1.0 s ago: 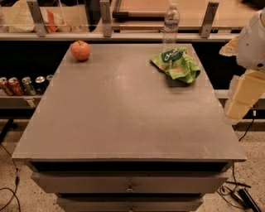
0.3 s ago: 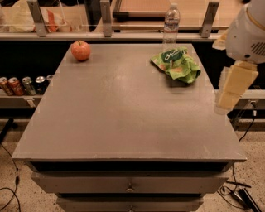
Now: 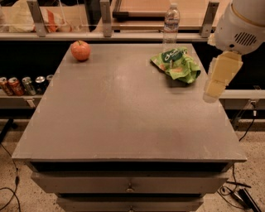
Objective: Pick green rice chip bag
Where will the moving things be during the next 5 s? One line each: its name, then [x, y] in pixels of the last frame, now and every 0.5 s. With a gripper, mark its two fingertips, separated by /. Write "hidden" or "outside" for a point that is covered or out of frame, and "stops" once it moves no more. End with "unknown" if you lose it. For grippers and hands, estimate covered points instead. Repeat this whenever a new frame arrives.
robot gripper with yellow fingers: [209, 101]/[209, 42] [193, 87]/[212, 39] [191, 85]/[215, 39] [183, 76]/[219, 43] [173, 63]/[219, 45] [166, 61]/[214, 50] [159, 59]/[209, 55] [159, 64]/[199, 61] [160, 68]/[190, 64] [161, 68]/[189, 63] [164, 65]/[189, 62]

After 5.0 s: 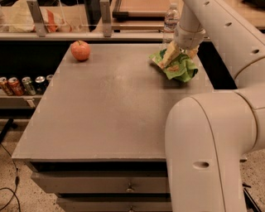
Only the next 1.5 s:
green rice chip bag: [175, 64] [182, 57] [192, 47] [195, 42]
robot gripper with yellow fingers: [164, 65]/[189, 62] [170, 59]/[195, 54] [178, 51]/[204, 45] [181, 46]/[208, 39]

